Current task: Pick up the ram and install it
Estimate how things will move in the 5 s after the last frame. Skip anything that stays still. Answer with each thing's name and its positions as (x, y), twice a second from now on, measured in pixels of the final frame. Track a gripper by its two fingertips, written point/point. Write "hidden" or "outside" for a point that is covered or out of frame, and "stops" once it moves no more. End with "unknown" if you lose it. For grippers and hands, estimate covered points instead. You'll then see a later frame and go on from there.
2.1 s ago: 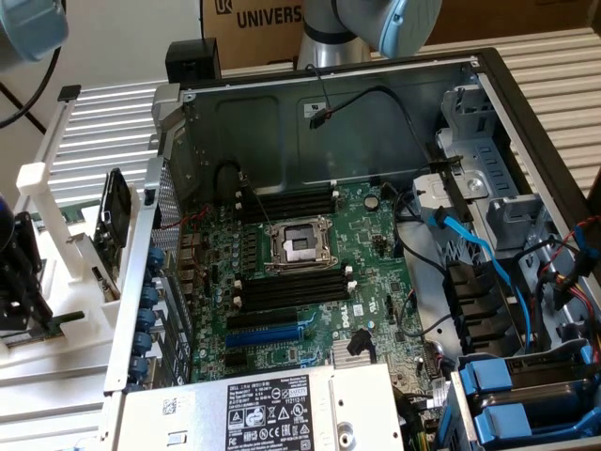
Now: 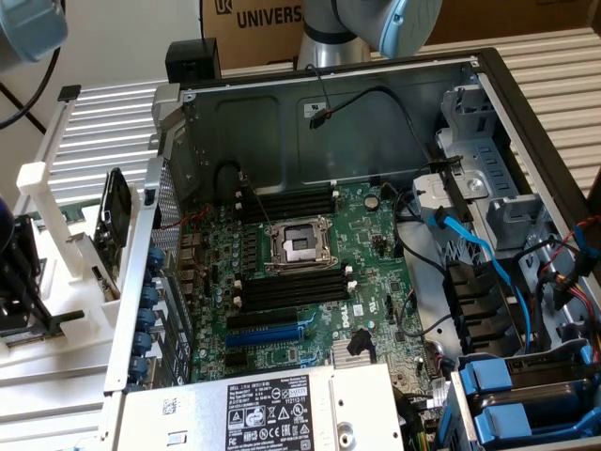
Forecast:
green RAM stick: (32, 327) (32, 327) (32, 327) (32, 327) (32, 327) (32, 327) (32, 327) (32, 327) (31, 326) (28, 322) (23, 312)
black robot gripper: (34, 334)/(39, 321) (34, 332)/(38, 322) (33, 331)/(37, 322) (33, 330)/(36, 322) (33, 329)/(36, 322) (33, 329)/(36, 322) (33, 329)/(36, 322) (33, 329)/(36, 322) (32, 328)/(35, 321) (28, 322)/(31, 316) (22, 311)/(25, 306)

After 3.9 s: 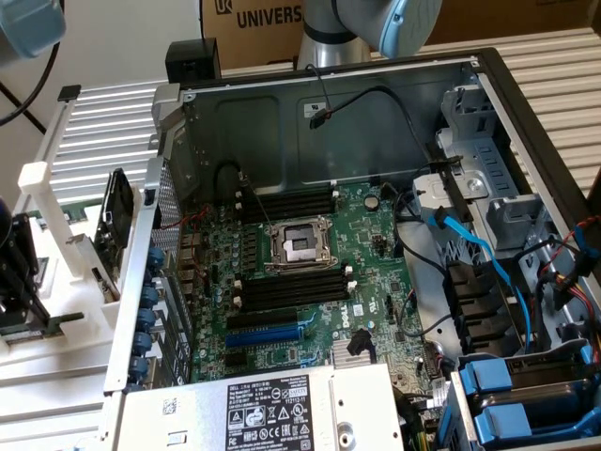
green RAM stick: (32, 327) (29, 323) (24, 315) (18, 303) (11, 292) (4, 279) (1, 265) (0, 250) (0, 235) (0, 222) (0, 215)
black robot gripper: (33, 329)/(36, 322) (29, 323)/(32, 317) (23, 314)/(26, 308) (17, 303)/(20, 297) (10, 291)/(12, 285) (4, 281)/(7, 275) outside outside outside outside outside

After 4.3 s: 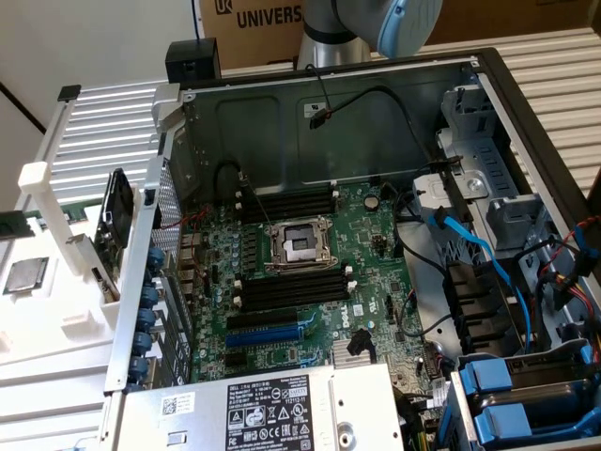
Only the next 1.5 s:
green RAM stick: (0, 225) (0, 218) (0, 210) (0, 202)

